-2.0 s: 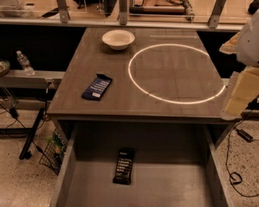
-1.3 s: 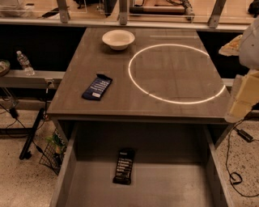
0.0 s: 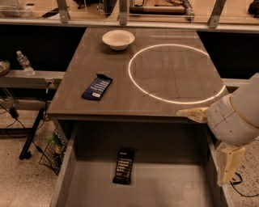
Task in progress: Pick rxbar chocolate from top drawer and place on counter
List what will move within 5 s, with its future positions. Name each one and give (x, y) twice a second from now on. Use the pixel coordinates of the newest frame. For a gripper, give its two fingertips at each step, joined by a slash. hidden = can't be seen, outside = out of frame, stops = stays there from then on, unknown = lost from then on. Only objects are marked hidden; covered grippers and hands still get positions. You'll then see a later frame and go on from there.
black chocolate rxbar: (124, 166) (124, 166) (124, 166) (124, 166) (124, 166) (124, 166) (124, 166) (124, 166) (124, 166) (127, 168) (130, 171)
robot gripper with yellow fingers: (177, 113)/(220, 185) (171, 117)/(216, 184) (151, 130)/(203, 183) (135, 150)/(190, 181) (121, 162)/(176, 180) (113, 166)/(165, 179) (106, 165)/(157, 175) (107, 160)/(154, 170) (113, 160)/(152, 171) (118, 163)/(149, 172) (123, 163)/(140, 169)

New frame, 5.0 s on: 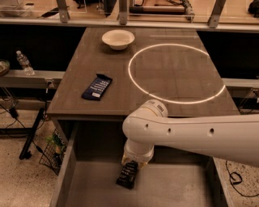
black chocolate rxbar: (130, 171) (130, 175) (130, 179) (140, 150) (147, 123) (151, 96) (156, 71) (169, 74) (178, 76) (182, 79) (181, 85)
robot gripper with yellow fingers: (123, 163)/(140, 169) (123, 165)/(142, 173) (123, 166)/(144, 178) (133, 139)/(153, 151) (139, 111)/(161, 122) (143, 83)/(167, 94) (150, 60)/(170, 70) (164, 65)/(183, 74) (172, 68)/(190, 76) (176, 67)/(196, 78) (173, 64)/(204, 82)

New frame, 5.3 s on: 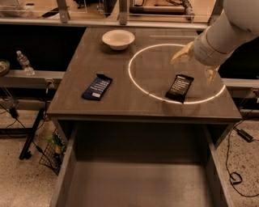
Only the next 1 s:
robot gripper with yellow fingers: (171, 62)/(209, 84) (174, 44)/(223, 82) (200, 23)/(242, 75)

